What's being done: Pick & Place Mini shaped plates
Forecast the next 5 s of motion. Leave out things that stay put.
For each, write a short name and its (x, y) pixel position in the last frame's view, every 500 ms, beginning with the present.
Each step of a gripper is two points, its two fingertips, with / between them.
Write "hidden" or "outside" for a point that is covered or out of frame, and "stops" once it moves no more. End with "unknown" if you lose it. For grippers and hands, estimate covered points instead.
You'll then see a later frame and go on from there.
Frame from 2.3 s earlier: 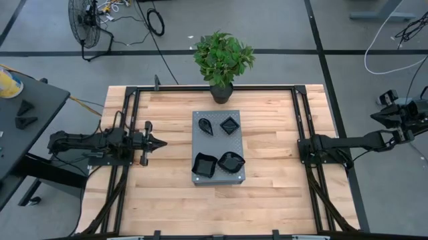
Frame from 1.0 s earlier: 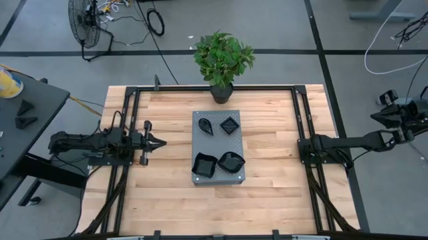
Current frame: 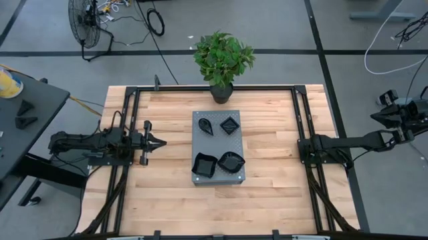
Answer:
robot's right gripper: (370, 116)/(370, 115) (369, 116)/(369, 115) (344, 115)/(343, 114) (303, 123)/(303, 122) (280, 133)/(280, 132) (272, 137)/(272, 136) (269, 139)/(269, 139) stops

